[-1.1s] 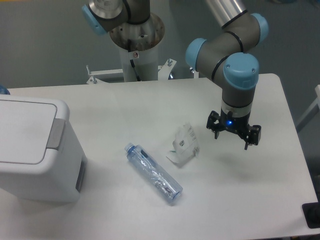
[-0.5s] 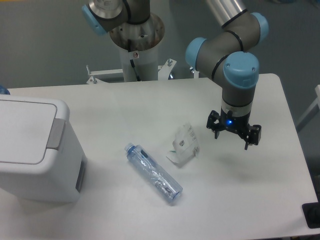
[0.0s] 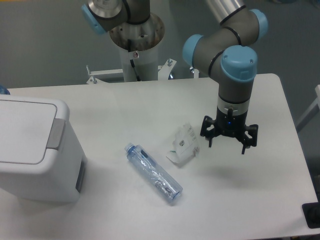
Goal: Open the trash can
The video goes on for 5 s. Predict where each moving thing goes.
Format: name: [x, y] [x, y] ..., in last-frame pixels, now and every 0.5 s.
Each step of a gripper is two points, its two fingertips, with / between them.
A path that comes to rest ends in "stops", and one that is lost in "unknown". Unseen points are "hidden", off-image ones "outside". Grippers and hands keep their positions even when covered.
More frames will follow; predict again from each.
gripper: [242, 152]/[212, 146] [219, 163]/[185, 162] [179, 166]/[141, 162] [128, 155]/[87, 151] [111, 148]/[71, 143] [101, 147]/[62, 141] [101, 147]/[63, 142] [101, 147]/[63, 142] [157, 147]/[118, 147] [245, 151]/[210, 151] [261, 150]/[229, 143]

